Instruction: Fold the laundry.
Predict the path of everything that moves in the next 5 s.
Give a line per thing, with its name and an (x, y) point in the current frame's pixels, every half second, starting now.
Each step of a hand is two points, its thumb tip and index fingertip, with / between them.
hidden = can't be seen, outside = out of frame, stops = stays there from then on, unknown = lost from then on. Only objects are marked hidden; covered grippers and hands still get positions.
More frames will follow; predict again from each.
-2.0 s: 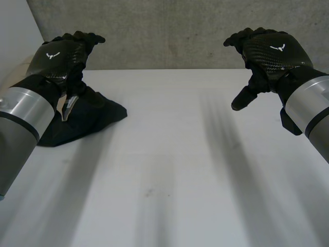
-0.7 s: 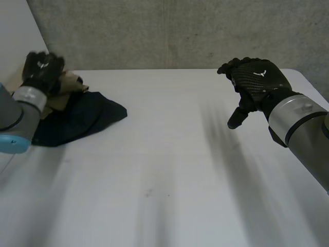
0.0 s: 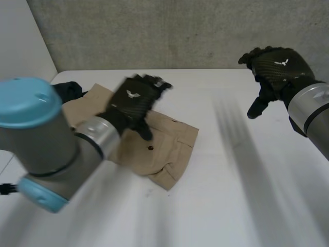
tan shorts: (131, 135) (131, 135) (132, 121) (162, 88) (186, 140) (190, 148) (189, 144) (188, 138) (186, 130) (175, 69) (176, 112)
left robot hand: (149, 138)/(170, 86) (54, 109)/(65, 80) (75, 107)/(84, 90) (76, 46)/(81, 25) (118, 116)/(130, 75) (144, 167)/(159, 123) (168, 213)/(184, 170) (143, 168)/(155, 140) (139, 141)/(148, 122) (93, 32)/(102, 15) (117, 73)/(119, 31)
right robot hand: (251, 116)/(240, 62) (176, 172)/(161, 126) (180, 127)/(172, 100) (235, 57)/(226, 31) (238, 108)/(228, 69) (249, 141)/(231, 102) (262, 169)/(234, 134) (257, 164)/(235, 136) (252, 138)/(239, 121) (320, 14)/(311, 4) (259, 56)/(251, 21)

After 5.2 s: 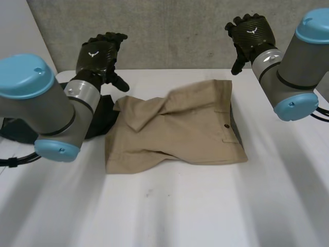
tan shorts: (176, 129) (176, 129) (176, 128) (174, 119) (181, 103) (190, 95) (180, 77) (177, 150) (184, 160) (191, 170) (194, 174)
left robot hand: (126, 89)/(126, 37) (118, 177)/(132, 142) (117, 168)/(127, 142) (112, 140)/(121, 122) (103, 87)/(110, 65) (109, 67)/(117, 45) (107, 88)/(116, 65) (117, 215)/(134, 188) (122, 188)/(140, 158) (127, 160)/(145, 127) (129, 149)/(146, 118)
right robot hand: (234, 73)/(227, 28) (236, 166)/(216, 132) (231, 164)/(214, 135) (239, 137)/(226, 116) (250, 86)/(238, 64) (247, 58)/(235, 36) (245, 79)/(233, 57) (260, 170)/(238, 150) (270, 186)/(245, 162) (281, 201)/(253, 175) (285, 208)/(256, 180)

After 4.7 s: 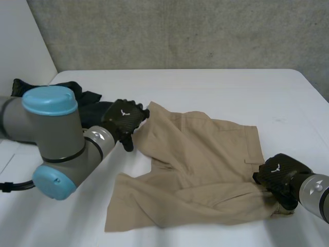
tan shorts: (194, 174) (194, 174) (193, 174) (192, 174) (192, 174) (191, 173) (191, 162) (188, 146) (184, 140) (183, 142) (190, 144)
left robot hand: (130, 149)/(148, 115) (129, 149)/(145, 120) (129, 149)/(143, 125) (129, 148)/(140, 130) (126, 156)/(136, 137) (122, 185)/(140, 152) (128, 164)/(143, 134) (135, 127)/(143, 107) (138, 116)/(146, 96) (129, 128)/(139, 92) (124, 136)/(135, 91)
right robot hand: (285, 207)/(256, 180) (284, 208)/(255, 181) (284, 210)/(255, 182) (283, 211)/(254, 183) (282, 211)/(253, 183) (281, 209)/(252, 179) (272, 174)/(250, 148) (256, 129)/(242, 103) (248, 122)/(237, 87) (248, 154)/(236, 122) (260, 161)/(249, 138)

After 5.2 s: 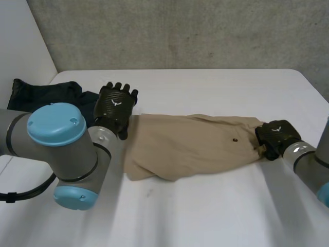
tan shorts: (195, 146) (217, 150) (202, 151) (190, 151) (190, 151) (190, 151) (190, 151) (200, 139) (236, 118) (290, 110) (301, 108)
left robot hand: (123, 137)/(135, 92) (132, 144)/(145, 98) (150, 155)/(163, 111) (164, 163)/(178, 120) (163, 159)/(183, 110) (163, 156)/(188, 101) (162, 154)/(190, 97) (159, 153)/(187, 96) (154, 150)/(181, 95) (154, 151)/(180, 96) (131, 113)/(149, 56)
right robot hand: (269, 157)/(259, 138) (284, 153)/(269, 126) (244, 158)/(229, 125) (214, 163)/(198, 126) (217, 172)/(205, 133) (221, 181)/(211, 140) (220, 178)/(216, 146) (228, 146)/(226, 129) (245, 116)/(241, 102) outside outside

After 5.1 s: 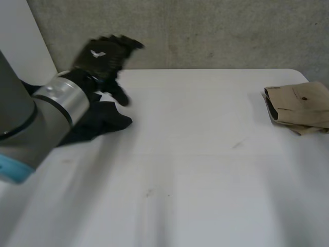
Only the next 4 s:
dark navy shorts: (62, 114) (88, 118) (114, 122) (119, 131) (119, 142) (170, 137) (213, 132) (221, 132) (223, 132)
left robot hand: (125, 103)/(142, 46) (147, 119)/(166, 77) (168, 135)/(190, 107) (134, 137)/(154, 110) (87, 135)/(103, 106) (79, 138)/(92, 100) (96, 138)/(109, 93) (123, 140)/(139, 96) (127, 148)/(144, 104)
right robot hand: outside outside (256, 133)/(241, 83) (233, 151)/(217, 103) (204, 174)/(186, 127) (233, 129)/(219, 99) (266, 97)/(255, 74) (265, 136)/(251, 102) (243, 185)/(232, 145)

